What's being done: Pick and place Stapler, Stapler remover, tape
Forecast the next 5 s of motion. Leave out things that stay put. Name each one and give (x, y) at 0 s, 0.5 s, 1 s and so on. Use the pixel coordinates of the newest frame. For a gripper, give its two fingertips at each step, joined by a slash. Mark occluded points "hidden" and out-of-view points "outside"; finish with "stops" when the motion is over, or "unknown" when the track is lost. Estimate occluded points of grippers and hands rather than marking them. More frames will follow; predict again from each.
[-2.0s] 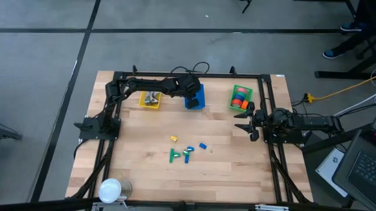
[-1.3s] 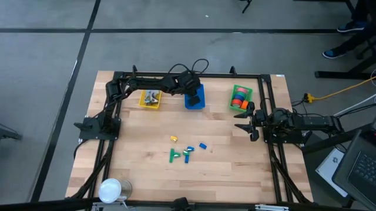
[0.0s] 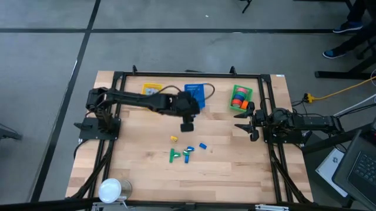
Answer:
small yellow staple remover: (174, 139) hidden hidden hidden hidden hidden hidden hidden hidden hidden (196, 89)
robot's left gripper: (195, 110)/(195, 116) (184, 127)/(182, 133) (176, 135)/(174, 140) (178, 136)/(176, 141) (177, 137)/(174, 141) (175, 138)/(174, 139) (182, 130)/(182, 132) (196, 116)/(196, 117) (202, 95)/(202, 97) (202, 86)/(202, 88) (196, 87)/(196, 88)

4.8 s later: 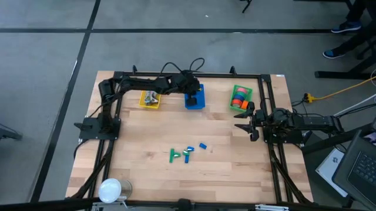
small yellow staple remover: (198, 89) (193, 89) hidden hidden (190, 91) stops
robot's left gripper: (199, 88)/(199, 90) (193, 87)/(194, 89) (193, 85)/(195, 90) (198, 86)/(199, 92) (197, 113)/(196, 120) (185, 134)/(183, 140) (183, 141)/(181, 147) (193, 145)/(191, 150) (194, 142)/(193, 147) (194, 144)/(194, 150) (194, 145)/(194, 150)

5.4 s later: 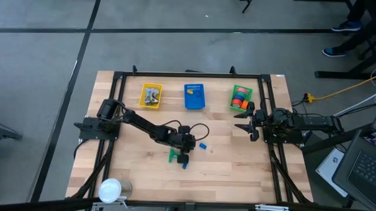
robot's left gripper: (193, 146)/(193, 148) (195, 127)/(196, 129) (197, 100)/(198, 102) (197, 93)/(198, 95) (194, 94)/(195, 95) (193, 92)/(195, 95) (199, 92)/(201, 97) (211, 112)/(210, 118) (208, 126)/(205, 132) (207, 144)/(204, 150) (207, 143)/(205, 149)

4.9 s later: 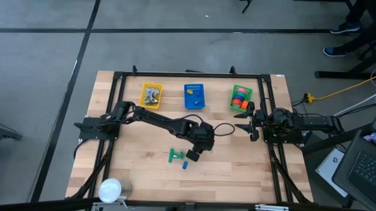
robot's left gripper: (208, 144)/(206, 149) (205, 143)/(203, 148) (204, 142)/(203, 144) (198, 130)/(198, 132) (198, 115)/(198, 117) (195, 96)/(195, 98) (196, 91)/(196, 94) (194, 90)/(196, 94) (199, 89)/(201, 94) (209, 103)/(210, 110) (210, 121)/(210, 127)

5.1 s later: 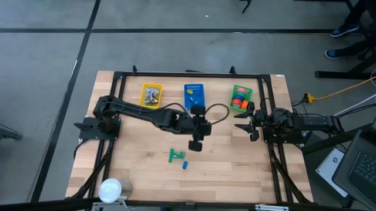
small blue staple remover: (185, 165) (185, 165) (185, 165) hidden hidden hidden hidden hidden hidden (208, 120) (208, 94)
robot's left gripper: (209, 124)/(208, 131) (193, 140)/(192, 146) (184, 149)/(183, 155) (188, 157)/(185, 162) (189, 164)/(184, 166) (188, 165)/(183, 166) (188, 165)/(183, 165) (190, 159)/(188, 160) (200, 142)/(199, 144) (211, 118)/(210, 121) (208, 91)/(208, 94)

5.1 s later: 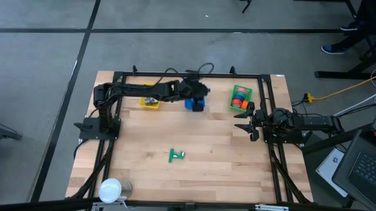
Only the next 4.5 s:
small blue staple remover: (207, 90) hidden hidden hidden hidden hidden (198, 98) stops
robot's left gripper: (207, 89)/(207, 91) (203, 85)/(203, 87) (195, 90)/(196, 93) (195, 90)/(196, 93) (197, 90)/(199, 95) (201, 104)/(202, 109) (181, 129)/(182, 134) (173, 141)/(176, 145) (169, 147)/(175, 151) (168, 147)/(176, 152)

